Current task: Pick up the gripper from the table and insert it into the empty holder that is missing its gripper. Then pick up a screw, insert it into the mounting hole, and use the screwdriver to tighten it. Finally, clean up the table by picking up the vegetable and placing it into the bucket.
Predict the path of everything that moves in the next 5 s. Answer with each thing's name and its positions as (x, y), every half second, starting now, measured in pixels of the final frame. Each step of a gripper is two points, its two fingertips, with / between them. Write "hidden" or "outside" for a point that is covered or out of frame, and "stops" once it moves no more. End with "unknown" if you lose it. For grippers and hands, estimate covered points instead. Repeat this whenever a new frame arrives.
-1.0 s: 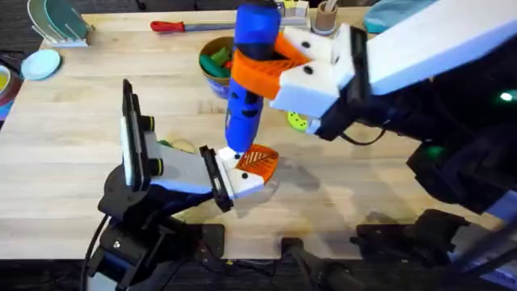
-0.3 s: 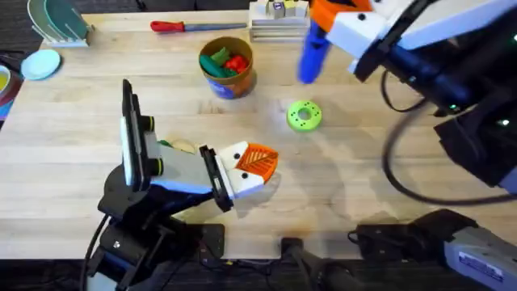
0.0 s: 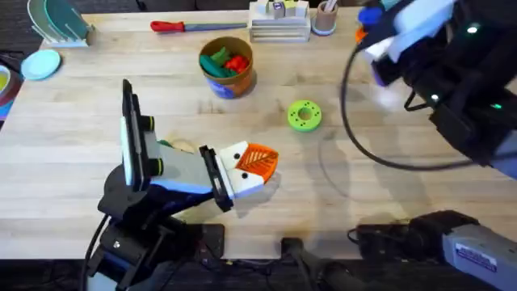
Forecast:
blue electric screwdriver: (375, 46) hidden (355, 74) stops
green toy vegetable bundle: (174, 151) (174, 151) (174, 151) (174, 151) (174, 151) (174, 151) (174, 151) (174, 151) (174, 151) (178, 154) (207, 63)
left gripper: (278, 153)/(279, 156) (278, 153)/(279, 156) (278, 153)/(279, 156) (269, 139)/(288, 173) (257, 132)/(284, 168) (207, 118)/(249, 129) (167, 105)/(213, 113) (158, 112)/(182, 130) (182, 132)/(161, 172) (183, 143)/(170, 158) (205, 46)/(196, 56)
right gripper: (357, 38)/(371, 27) (354, 78)/(363, 61) (342, 102)/(353, 55) (331, 98)/(353, 56) (325, 72)/(366, 44) (313, 77)/(358, 50) (310, 82)/(354, 57) (311, 89)/(354, 64) (312, 93)/(355, 67) stops

